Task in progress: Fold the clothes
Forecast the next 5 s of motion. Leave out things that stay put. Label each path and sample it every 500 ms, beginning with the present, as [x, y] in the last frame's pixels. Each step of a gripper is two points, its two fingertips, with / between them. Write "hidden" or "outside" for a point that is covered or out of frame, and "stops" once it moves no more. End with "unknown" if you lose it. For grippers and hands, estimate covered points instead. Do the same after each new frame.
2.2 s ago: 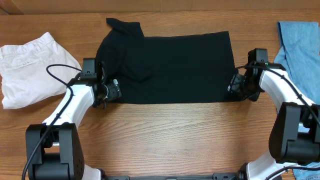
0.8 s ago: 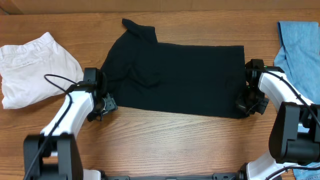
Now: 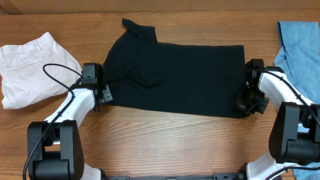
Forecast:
black t-shirt: [172, 75] [163, 82] [162, 87] [163, 89] [163, 90] stops
robot's left gripper: [96, 99]/[103, 96] [84, 114]/[84, 114] [85, 118]/[85, 118] [76, 114]/[87, 108] [79, 102]/[94, 96] [85, 52]/[101, 48] [105, 46]/[117, 43] [108, 43]/[119, 40] [120, 40]/[121, 39] [128, 53]/[128, 53] [130, 56]/[130, 56]
robot's right gripper: [248, 113]/[248, 113] [246, 116]/[246, 116] [246, 121]/[247, 121] [243, 114]/[251, 117] [241, 98]/[252, 103] [230, 80]/[244, 86] [230, 81]/[244, 86] [230, 78]/[245, 84] [232, 75]/[245, 80] [228, 49]/[245, 52] [223, 50]/[238, 52]

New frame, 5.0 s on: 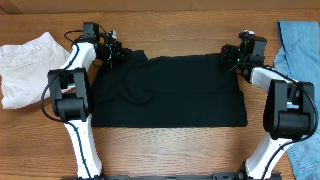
black t-shirt: [166, 91] [166, 91] [166, 91] [165, 91] [165, 93] [166, 96] [165, 102] [165, 106] [167, 107] stops
robot's left gripper: [130, 56]/[130, 56] [130, 56]/[130, 56] [130, 56]/[130, 56] [129, 55]/[129, 55] [121, 54]/[121, 54] [118, 71]/[118, 70] [112, 78]/[112, 78] [109, 84]/[109, 84] [119, 102]/[119, 102] [112, 109]/[113, 109] [108, 107]/[115, 106]
robot's right gripper: [223, 50]/[238, 52] [224, 54]/[236, 56] [229, 57]/[232, 57] [232, 59]/[232, 59] [237, 56]/[237, 56] [236, 77]/[236, 77] [241, 82]/[242, 82] [246, 95]/[246, 95] [248, 99]/[249, 99] [248, 104]/[254, 105] [248, 103]/[254, 104]

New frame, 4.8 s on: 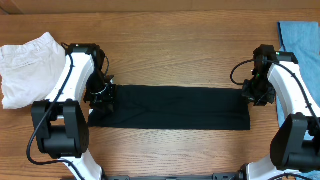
black t-shirt: [167, 107] [167, 108] [167, 110] [166, 111] [166, 111] [166, 111] [165, 111] [163, 111] [161, 110] stops
robot's left gripper: [105, 111]/[114, 110] [122, 92]/[123, 92] [128, 89]/[130, 89] [122, 109]/[125, 108] [112, 87]/[116, 87] [99, 100]/[102, 99] [93, 105]/[96, 103] [92, 92]/[97, 90] [91, 85]/[96, 83] stops
robot's right gripper: [248, 103]/[254, 105] [247, 101]/[253, 103] [247, 102]/[253, 103] [247, 102]/[253, 103] [247, 102]/[253, 103] [247, 102]/[253, 104] [245, 101]/[255, 103] [234, 95]/[248, 99] [233, 108]/[246, 113] [227, 111]/[237, 116] [231, 112]/[232, 112]

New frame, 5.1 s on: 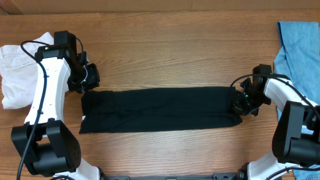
black t-shirt: [160, 110] [179, 106] [170, 108] [164, 108] [161, 109] [161, 109] [161, 109] [161, 109] [163, 109] [152, 108] [121, 106]
robot's left gripper: [93, 87]/[98, 85] [93, 89]/[98, 87] [92, 90]/[98, 87] [92, 90]/[98, 87] [92, 90]/[98, 87] [92, 90]/[98, 87] [90, 96]/[101, 91] [104, 110]/[116, 106] [111, 113]/[120, 109] [119, 113]/[119, 113] [78, 100]/[78, 100]
robot's right gripper: [232, 111]/[232, 112] [256, 95]/[256, 95] [223, 92]/[223, 92] [195, 97]/[195, 97] [185, 103]/[185, 103] [179, 106]/[185, 104] [184, 99]/[191, 98] [195, 93]/[205, 93] [195, 93]/[205, 92] [195, 94]/[205, 93] [205, 90]/[215, 90]

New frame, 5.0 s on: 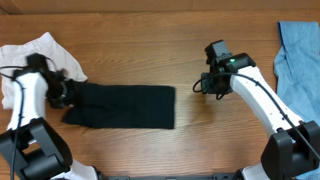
black t-shirt: [121, 106] [119, 104] [131, 105] [134, 105] [137, 107] [136, 106] [136, 106] [136, 106] [139, 106] [157, 105] [169, 103]
robot's left gripper: [78, 100]/[78, 100] [95, 87]/[95, 87] [125, 90]/[126, 90] [132, 91]/[133, 91] [135, 93]/[139, 93] [146, 94]/[153, 94] [97, 91]/[107, 89] [93, 91]/[103, 88] [92, 91]/[103, 88] [94, 92]/[104, 89] [123, 82]/[132, 82]
robot's right gripper: [205, 90]/[215, 90] [209, 90]/[219, 91] [209, 90]/[219, 91] [209, 90]/[219, 91] [209, 91]/[219, 91] [208, 91]/[219, 91] [165, 98]/[176, 95] [139, 109]/[149, 106] [154, 111]/[154, 111] [173, 103]/[173, 103] [186, 99]/[187, 99]

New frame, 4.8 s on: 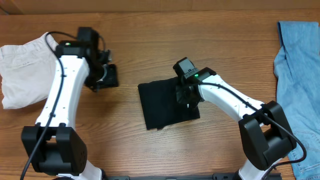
black t-shirt: [169, 103] [170, 102] [171, 102] [171, 101] [171, 101] [172, 101] [173, 101] [176, 99] stops
robot's left gripper: [110, 86]/[119, 84] [141, 81]/[150, 83] [156, 83]/[163, 85] [157, 86]/[164, 88] [156, 87]/[164, 88] [156, 87]/[164, 88] [156, 88]/[164, 89] [157, 89]/[164, 90] stops
robot's right gripper: [185, 100]/[185, 100] [187, 98]/[188, 98] [191, 95]/[192, 95] [204, 92]/[204, 92] [191, 100]/[198, 99] [188, 110]/[195, 109] [196, 109]/[196, 109] [206, 95]/[206, 95] [215, 99]/[218, 99] [198, 95]/[200, 96] [180, 112]/[183, 112]

